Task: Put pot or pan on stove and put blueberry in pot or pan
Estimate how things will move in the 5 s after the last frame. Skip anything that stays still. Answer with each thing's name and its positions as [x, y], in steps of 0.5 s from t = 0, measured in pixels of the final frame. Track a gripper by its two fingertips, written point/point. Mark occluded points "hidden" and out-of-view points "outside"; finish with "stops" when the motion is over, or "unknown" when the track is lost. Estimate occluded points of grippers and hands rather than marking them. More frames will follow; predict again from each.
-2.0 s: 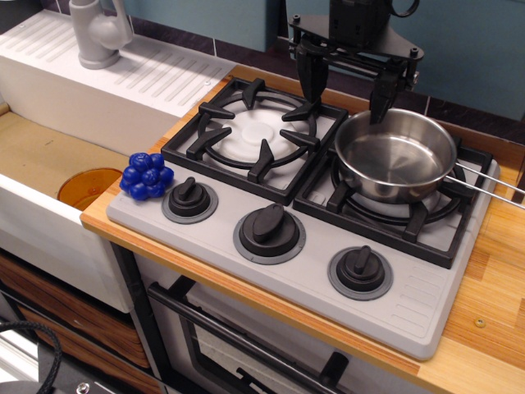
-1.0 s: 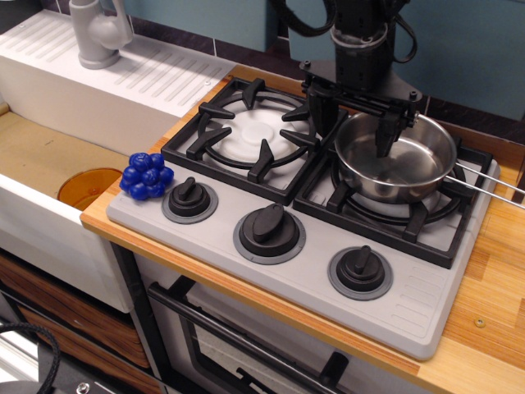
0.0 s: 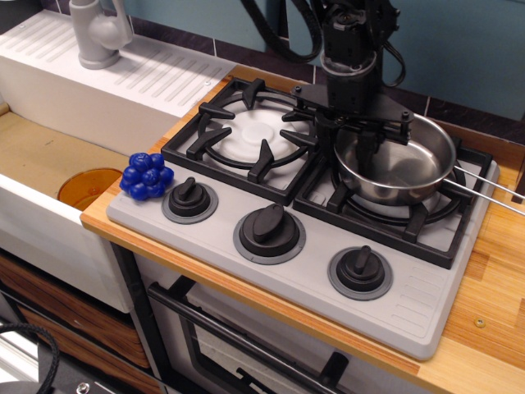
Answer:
steel saucepan: [398, 158] [413, 149] [437, 132] [421, 106] [354, 93] [318, 88] [284, 85] [265, 84] [245, 81] [242, 99] [246, 94]
black robot gripper: [328, 158]/[363, 171] [344, 143]/[367, 148] [367, 117]/[387, 117] [352, 93]/[372, 92] [290, 80]/[309, 84] [258, 77]/[275, 82] [230, 76]/[244, 83] [215, 73]/[228, 82] [200, 71]/[213, 80] [196, 72]/[221, 86] [193, 71]/[239, 92]

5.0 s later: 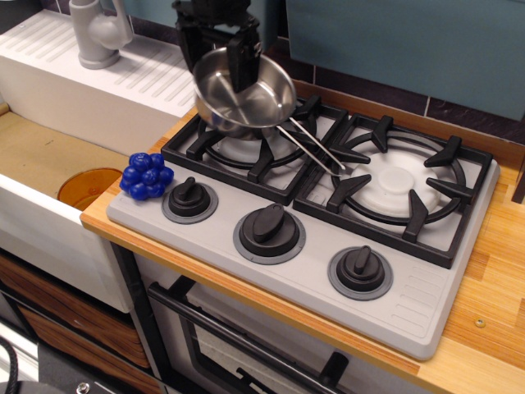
steel saucepan: [246, 94] [258, 113] [260, 117] stops
black robot gripper: [193, 71]/[239, 92] [215, 44]/[264, 58] [215, 30]/[267, 46] [225, 28]/[278, 40] [205, 12]/[262, 0] [146, 18]/[200, 37] [125, 55]/[179, 77] [117, 95]/[171, 116] [109, 135]/[162, 154] [111, 152]/[163, 171] [114, 168]/[166, 185]

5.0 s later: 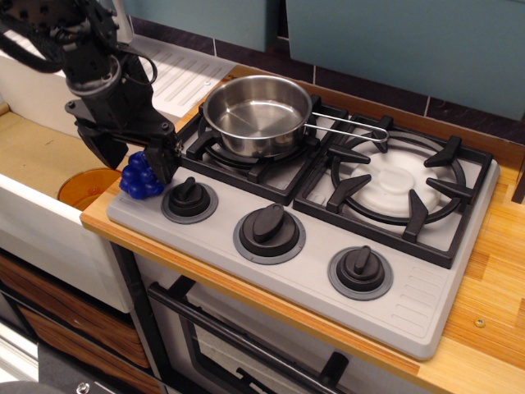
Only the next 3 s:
blue toy blueberry cluster: [145, 175] [143, 176] [141, 176] [137, 169] [133, 103] [181, 73] [215, 81]
black robot gripper: [114, 168]/[166, 185] [116, 174]/[166, 190] [117, 181]/[166, 194] [115, 177]/[164, 188] [107, 112]/[162, 124] [154, 83]/[210, 96] [187, 92]/[243, 102]

